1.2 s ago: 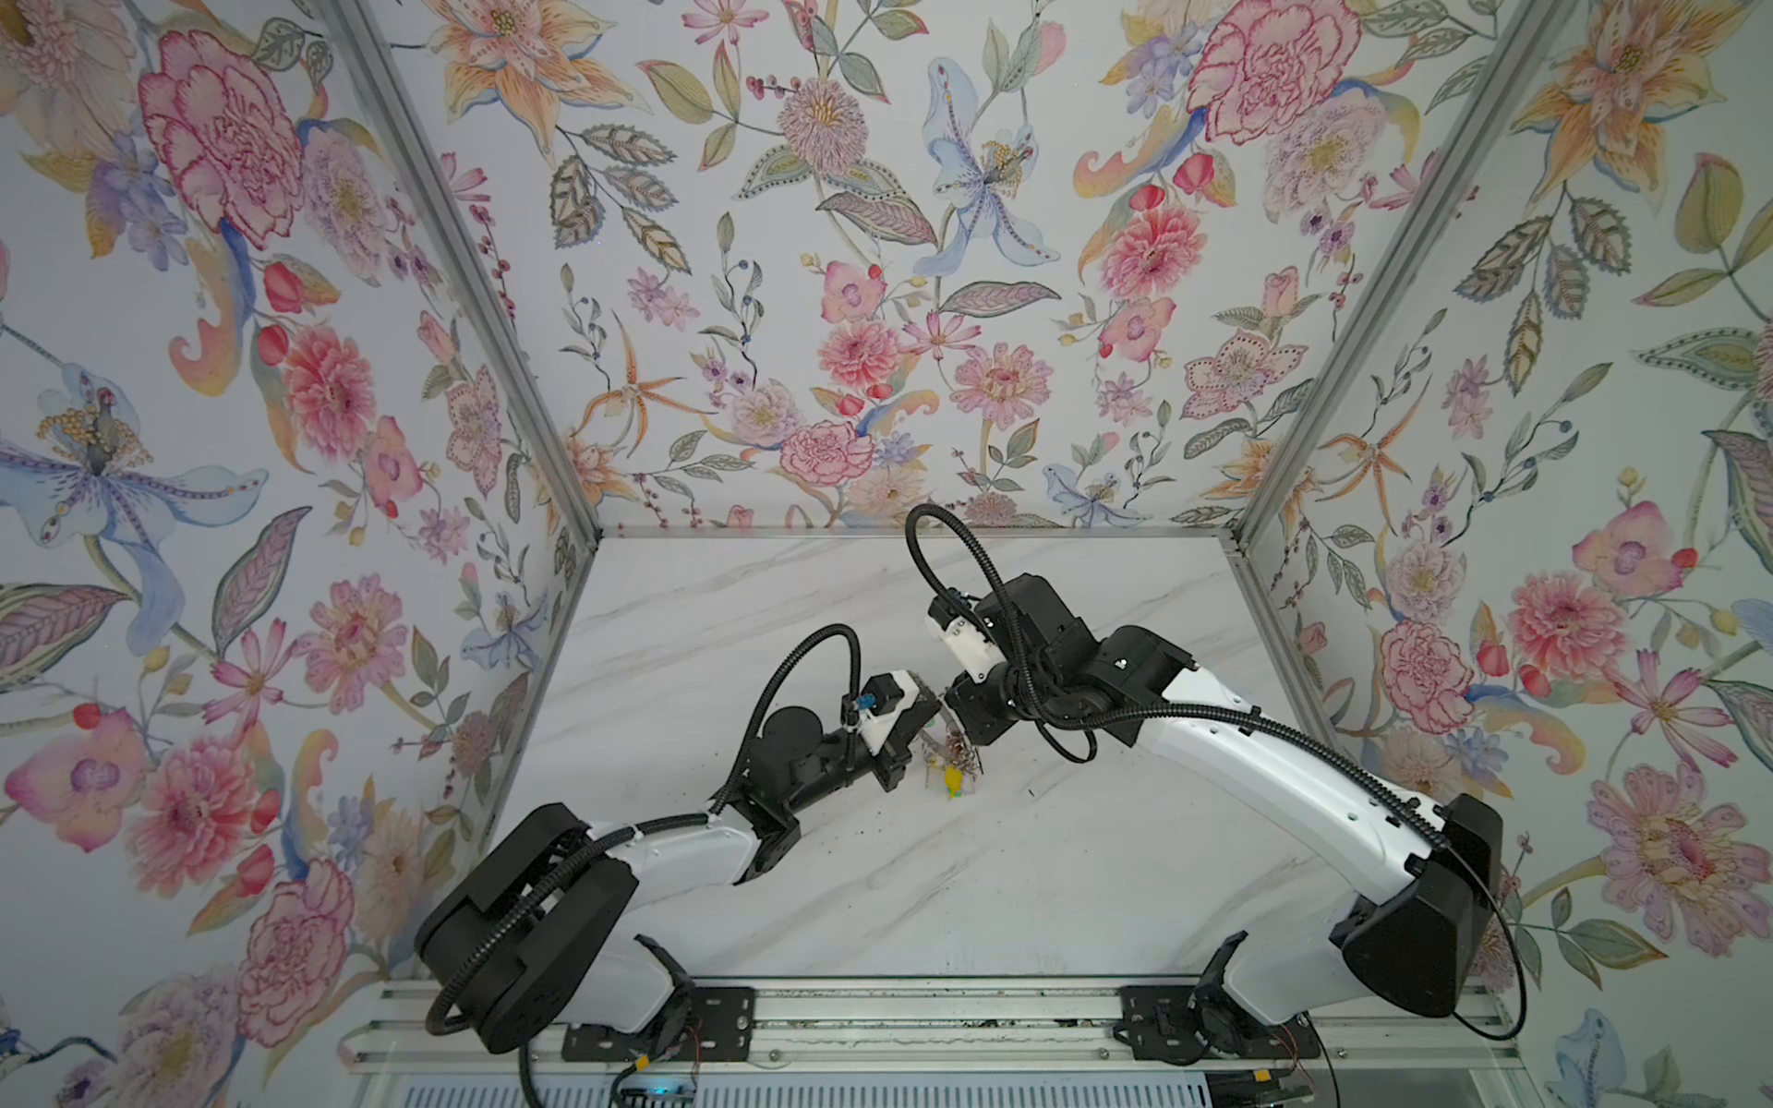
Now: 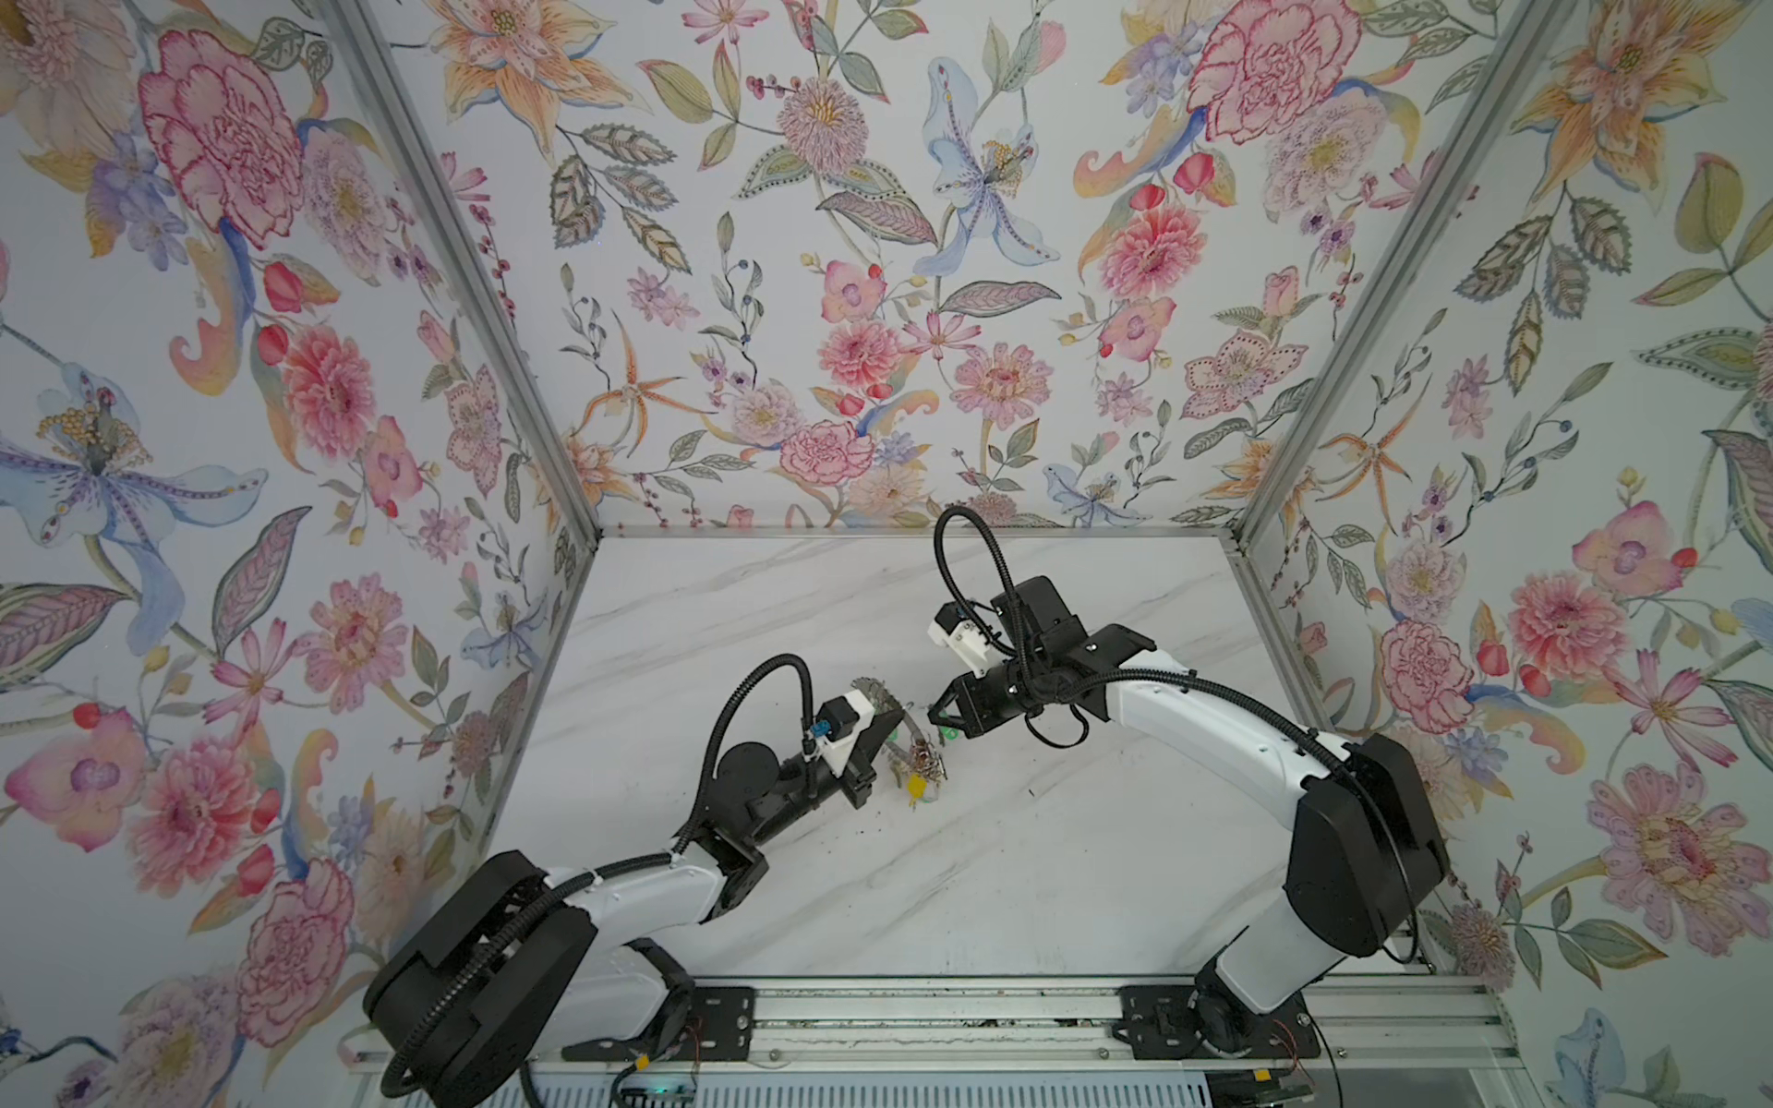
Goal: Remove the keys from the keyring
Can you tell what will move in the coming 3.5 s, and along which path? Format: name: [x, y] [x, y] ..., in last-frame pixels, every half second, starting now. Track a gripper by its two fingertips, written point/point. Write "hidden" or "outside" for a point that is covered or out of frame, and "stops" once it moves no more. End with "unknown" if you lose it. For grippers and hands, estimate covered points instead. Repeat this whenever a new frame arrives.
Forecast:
large metal keyring with tagged keys: [897, 737] [889, 726] [817, 656] [826, 709] stops
key with green tag: [947, 729] hidden hidden hidden [1067, 684] stops
robot's left gripper: [901, 712]/[902, 713] [865, 675]/[866, 675] [819, 653]/[821, 653] [776, 664]/[821, 682] [701, 656]/[775, 669] [634, 700]/[709, 694] [632, 689]/[707, 684] [651, 676]/[723, 679]
robot's right gripper: [932, 715]/[932, 714] [1027, 666]/[1027, 666] [1087, 669]/[1087, 669] [1051, 685]/[1080, 680] [1094, 672]/[1128, 671] [1140, 668]/[1213, 672] stops

